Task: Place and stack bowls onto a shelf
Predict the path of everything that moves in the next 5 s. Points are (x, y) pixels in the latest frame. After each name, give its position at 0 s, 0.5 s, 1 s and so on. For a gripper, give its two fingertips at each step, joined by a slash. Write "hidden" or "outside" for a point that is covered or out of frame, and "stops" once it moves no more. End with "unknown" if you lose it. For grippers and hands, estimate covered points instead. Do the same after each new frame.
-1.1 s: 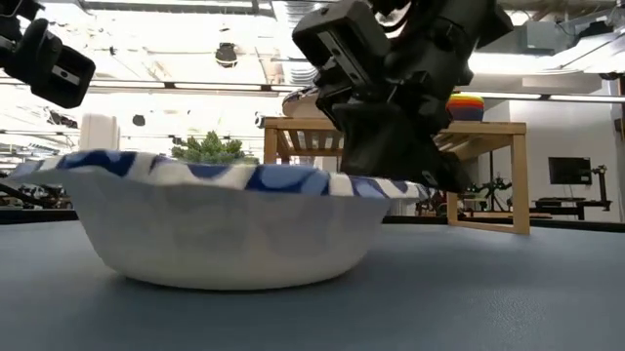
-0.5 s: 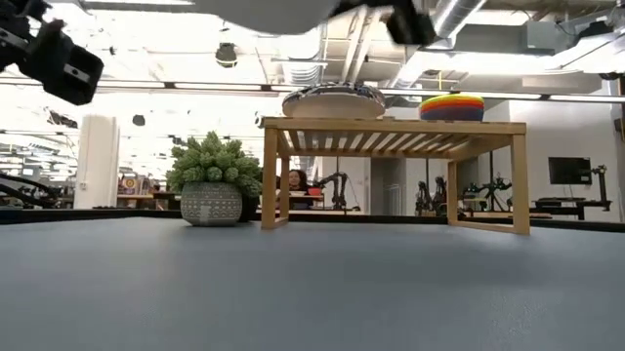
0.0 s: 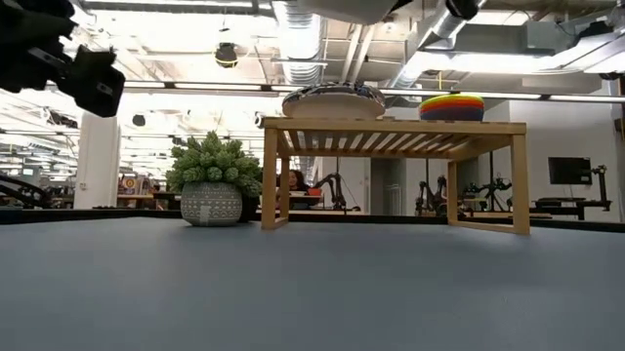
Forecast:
white paper bowl with blue patterned rim: (348, 3) (343, 54) (337, 83) (335, 89) stops
robot's left gripper: (109, 57)/(67, 28) (141, 78)/(114, 57) (139, 76)/(111, 55) (139, 75)/(110, 54) (140, 77)/(113, 55) (151, 88)/(130, 67) stops
robot's right gripper: (382, 11)/(382, 11) (380, 58)/(380, 58) (366, 86)/(367, 87) (364, 84)/(375, 93) (387, 21)/(395, 34) outside outside/(467, 13) (488, 58)/(479, 76) (485, 100)/(480, 115) stops

